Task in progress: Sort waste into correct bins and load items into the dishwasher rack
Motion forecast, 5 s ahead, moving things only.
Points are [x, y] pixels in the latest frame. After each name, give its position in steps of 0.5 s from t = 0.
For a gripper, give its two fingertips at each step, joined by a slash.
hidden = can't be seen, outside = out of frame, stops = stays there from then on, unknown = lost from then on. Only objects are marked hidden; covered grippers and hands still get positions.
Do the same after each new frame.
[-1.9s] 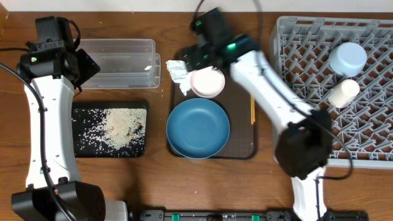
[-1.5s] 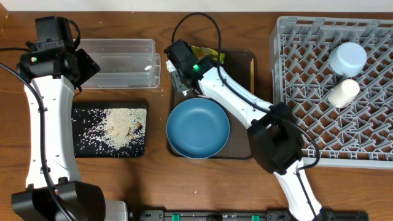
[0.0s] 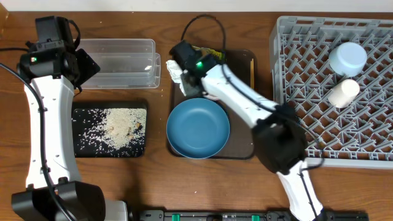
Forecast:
pink bowl: [214, 84] [318, 56] [373, 55] [374, 58] [378, 66] [385, 75] [387, 82] [387, 82] [387, 82] [387, 82] [382, 84]
robot's right gripper: [201, 82]/[201, 82] [308, 33]/[308, 33] [383, 46]/[383, 46] [382, 49]/[382, 49] [389, 66]/[389, 66] outside outside outside outside outside outside

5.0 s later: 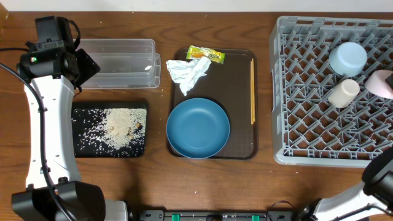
wooden chopstick: [252, 92] [252, 92] [252, 92] [252, 92] [252, 92] [252, 92] [252, 92] [252, 92] [252, 92] [252, 92] [238, 92]
robot's right gripper: outside outside [392, 82]/[392, 82] outside [291, 30]/[306, 35] [231, 54]/[260, 52] [231, 79]/[253, 78] [233, 85]/[254, 84] [232, 86]/[254, 85] [233, 88]/[254, 87] [235, 91]/[251, 91]

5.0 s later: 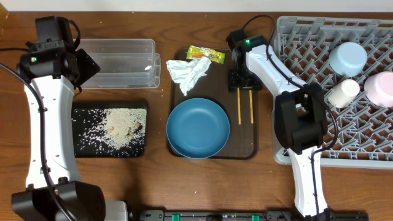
wooden chopstick: [238, 92] [238, 92] [238, 92] [240, 88] [252, 72] [271, 70] [286, 70] [287, 77] stops
robot's right gripper: [235, 91]/[251, 91] [232, 82]/[251, 81] [230, 87]/[243, 86] [236, 89]/[236, 89] [261, 54]/[261, 54] [299, 40]/[299, 40] [274, 55]/[290, 56] [249, 65]/[264, 66] [232, 72]/[250, 71] [235, 84]/[252, 83] [245, 87]/[245, 87]

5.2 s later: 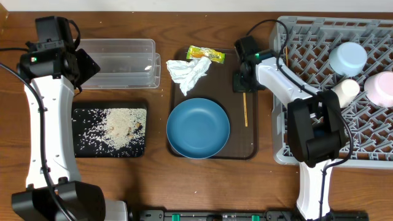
wooden chopstick: [244, 95] [299, 42] [288, 75] [287, 77] hidden [287, 77] stops
dark blue plate: [198, 128] [198, 128] [198, 128] [198, 128] [198, 128] [198, 128] [199, 128] [201, 113] [204, 94] [263, 52] [298, 31]
robot's right gripper: [244, 87]/[244, 87] [303, 32]/[303, 32] [288, 56]/[296, 56] [262, 61]/[278, 62] [210, 88]/[231, 81] [169, 129]/[188, 112] [173, 151]/[183, 139] [180, 144]/[180, 144] [181, 106]/[181, 106] [276, 43]/[276, 43] [301, 24]/[301, 24]

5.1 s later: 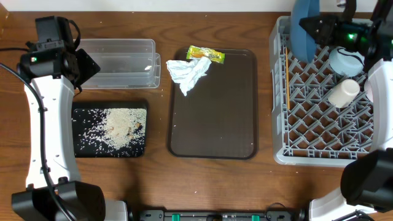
dark blue plate: [305, 27] [304, 35] [309, 28] [292, 36] [302, 45] [310, 56] [312, 63] stops
robot's left gripper: [57, 88]/[85, 69] [57, 88]/[85, 69] [57, 88]/[85, 69] [57, 88]/[85, 69] [57, 88]/[85, 69] [57, 88]/[85, 69] [57, 88]/[85, 69] [57, 88]/[85, 69] [57, 88]/[85, 69] [57, 88]/[85, 69] [88, 83]/[111, 62]
robot's right gripper: [301, 22]/[301, 22] [312, 33]/[312, 33] [320, 21]/[320, 21] [299, 30]/[299, 30] [314, 23]/[313, 25] [347, 13]/[343, 18] outside/[359, 6] outside [244, 19]/[277, 19] [332, 19]/[368, 30] [349, 23]/[385, 37]

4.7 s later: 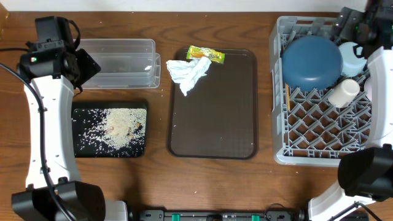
crumpled white napkin: [188, 74] [188, 74] [188, 74] [190, 75] [192, 72] hidden [107, 58] [108, 61] [110, 66] [112, 69] [112, 69]
robot's left gripper: [60, 88]/[87, 68] [115, 65]/[139, 50] [179, 57]/[205, 67] [189, 69]/[203, 76] [195, 73]/[195, 74] [164, 25]/[164, 25] [103, 38]/[103, 37] [96, 55]/[96, 54] [100, 68]/[99, 49] [145, 33]/[160, 22] [191, 38]/[211, 39]

